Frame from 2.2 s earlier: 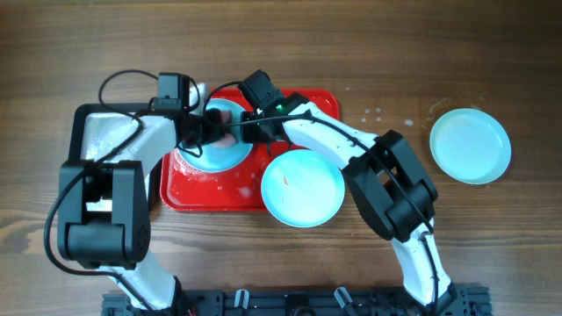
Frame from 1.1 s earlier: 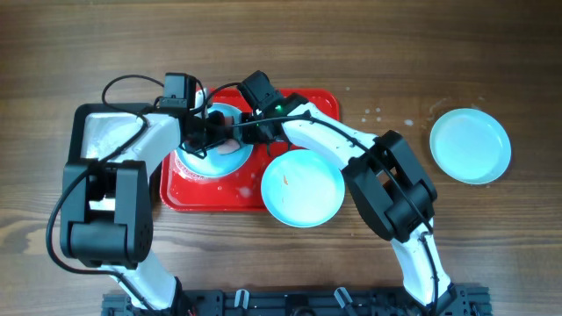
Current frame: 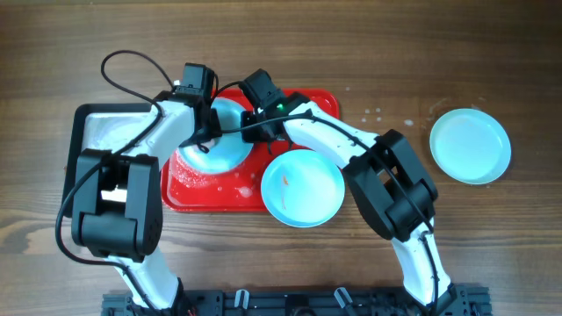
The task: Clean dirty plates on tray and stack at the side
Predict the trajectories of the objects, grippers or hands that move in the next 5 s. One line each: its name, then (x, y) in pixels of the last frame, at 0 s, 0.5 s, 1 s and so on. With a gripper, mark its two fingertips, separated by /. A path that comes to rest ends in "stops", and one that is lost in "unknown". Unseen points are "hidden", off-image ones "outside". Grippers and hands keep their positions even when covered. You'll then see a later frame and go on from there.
light blue plate: (215, 136) (215, 145) (212, 147) (209, 135) (214, 133) (213, 140) (213, 134) (218, 131) (212, 147) (209, 147) (219, 145)
pink sponge: (205, 136) (226, 147) (209, 159) (190, 141) (216, 127) (215, 145) (206, 134) (232, 115) (227, 139) (187, 145) (170, 116)
robot's left gripper: (201, 134)/(201, 134) (227, 149)/(227, 149) (205, 172)/(205, 172) (179, 137)/(180, 137) (214, 113)/(214, 113) (228, 162)/(228, 162) (184, 127)/(184, 127) (237, 114)/(237, 114) (227, 141)/(227, 141) (179, 155)/(179, 155) (168, 99)/(168, 99)
robot's right gripper: (252, 132)/(253, 132) (250, 136)/(250, 136) (250, 136)/(250, 136) (245, 137)/(246, 137) (252, 131)/(252, 131) (251, 134)/(251, 134) (247, 135)/(247, 135) (253, 132)/(254, 132) (249, 136)/(249, 136) (243, 139)/(244, 139) (247, 140)/(247, 140)

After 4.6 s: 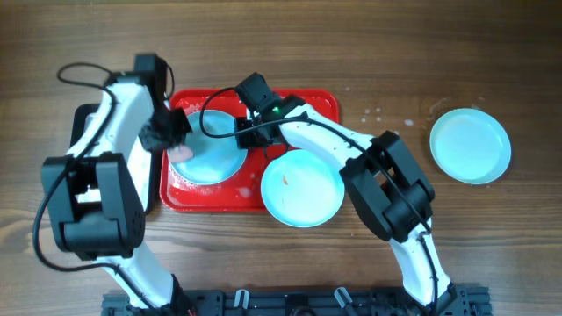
light blue plate: (208, 147) (222, 145) (255, 97) (266, 96) (266, 104) (268, 107) (273, 109) (277, 95) (262, 114) (324, 102) (406, 104)
pink sponge: (179, 146) (168, 108) (172, 118) (176, 125) stops
robot's left gripper: (179, 146)/(179, 146) (165, 101)/(165, 101) (169, 110)/(169, 110) (173, 118)/(173, 118) stops
robot's right gripper: (244, 139)/(244, 139) (259, 138)/(259, 138) (298, 101)/(298, 101) (294, 107)/(295, 107) (288, 113)/(288, 113) (289, 110)/(289, 110) (288, 103)/(289, 103) (293, 92)/(293, 92) (289, 108)/(289, 108) (356, 83)/(357, 83) (458, 103)/(458, 103)

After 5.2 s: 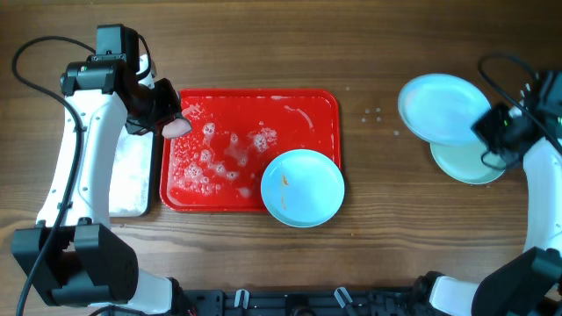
light blue plate: (444, 109) (468, 143) stops
light blue plate: (303, 188) (303, 188) (303, 188) (303, 188) (303, 188) (299, 189) (291, 165) (284, 137) (277, 147) (267, 144) (256, 139)
pink sponge: (176, 124) (176, 124) (176, 124) (176, 123) (176, 122) (176, 122) (176, 122) (177, 122) (234, 130) (257, 137) (232, 140)
robot's left gripper: (173, 117)/(173, 117) (173, 116)/(173, 116) (173, 116)/(173, 116) (173, 114)/(173, 114) (173, 114)/(173, 114) (173, 114)/(173, 114) (173, 114)/(173, 114) (173, 114)/(173, 114) (218, 119)/(218, 119) (280, 150)/(280, 150) (231, 139)/(231, 139)
robot's right gripper: (483, 128)/(483, 128) (498, 173)/(498, 173) (484, 157)/(505, 186) (368, 139)/(391, 150) (328, 195)/(345, 202) (327, 203)/(338, 208) (329, 203)/(329, 204) (321, 149)/(321, 149) (313, 158)/(314, 159) (307, 160)/(308, 160) (299, 156)/(299, 156)

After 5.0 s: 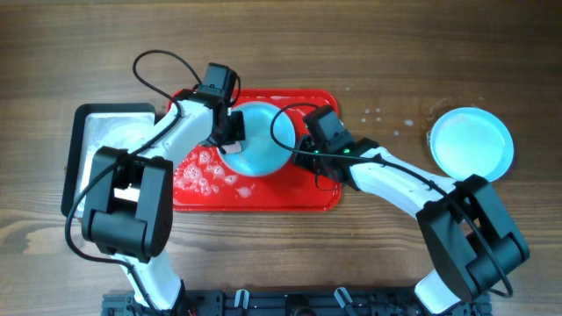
light blue plate: (256, 139) (264, 147) (256, 144) (253, 144) (254, 141) (254, 137) (254, 140) (257, 126) (254, 138) (254, 139) (253, 146)
pink sponge: (232, 140) (253, 161) (245, 159) (244, 159) (247, 151) (253, 142) (241, 155) (238, 118) (268, 125) (240, 117) (247, 125)
robot's left gripper: (231, 139)/(231, 139) (256, 160)/(256, 160) (247, 158)/(247, 158) (246, 159)/(246, 159) (220, 157)/(220, 157) (240, 130)/(240, 130) (246, 156)/(246, 156) (235, 113)/(235, 113) (269, 125)/(269, 125) (234, 106)/(234, 106) (226, 124)/(226, 124)
robot's right gripper: (299, 156)/(299, 156) (303, 157)/(308, 158) (287, 138)/(303, 140) (286, 143)/(290, 144) (287, 149)/(287, 149) stops

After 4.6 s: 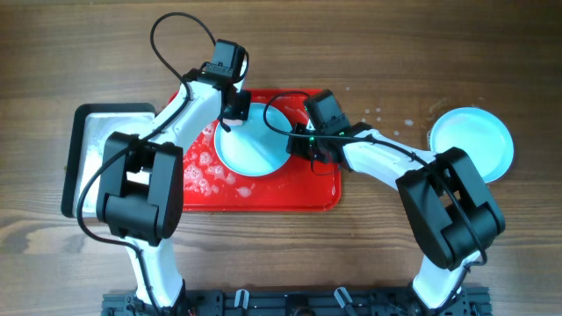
light blue plate: (254, 140) (252, 148) (251, 156) (251, 155) (249, 141) (251, 130) (253, 126) (253, 127) (249, 140) (244, 164) (245, 152)
pink sponge: (234, 115) (250, 128) (266, 140) (250, 168) (239, 151) (234, 132) (247, 131) (254, 128) (231, 134) (217, 169) (219, 151)
robot's left gripper: (233, 109)/(233, 109) (227, 125)/(227, 125) (227, 146)/(227, 146) (245, 167)/(245, 167) (239, 155)/(239, 155) (237, 123)/(237, 123) (248, 127)/(248, 127) (265, 123)/(265, 123) (227, 124)/(227, 124) (216, 175)/(216, 175) (222, 136)/(222, 136)

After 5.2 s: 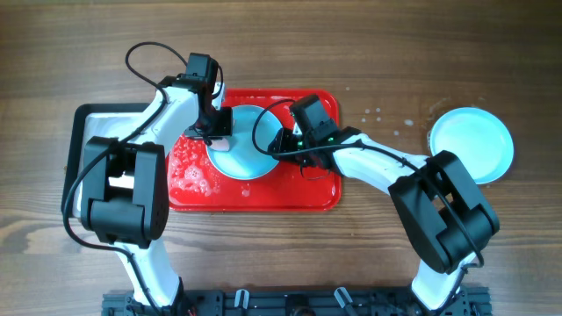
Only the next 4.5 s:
light blue plate: (245, 142) (242, 153) (246, 143) (249, 133) (251, 127) (245, 135) (239, 143) (241, 147) (274, 138) (306, 128)
pink sponge: (220, 137) (215, 154) (235, 144) (254, 134) (264, 127) (235, 132) (206, 137) (184, 141) (193, 142) (201, 143)
robot's left gripper: (222, 135)/(222, 135) (217, 155)/(218, 155) (230, 173)/(230, 173) (233, 121)/(233, 121) (274, 122)/(275, 122) (225, 133)/(225, 133) (188, 164)/(188, 164) (177, 135)/(177, 134) (194, 130)/(194, 130) (200, 139)/(200, 139)
robot's right gripper: (270, 150)/(281, 153) (278, 151)/(279, 152) (277, 152)/(278, 152) (279, 149)/(279, 149) (280, 149)/(280, 149) (273, 151)/(274, 151) (269, 157)/(269, 158) (274, 156)/(275, 156) (334, 119)/(334, 119) (322, 123)/(323, 123)

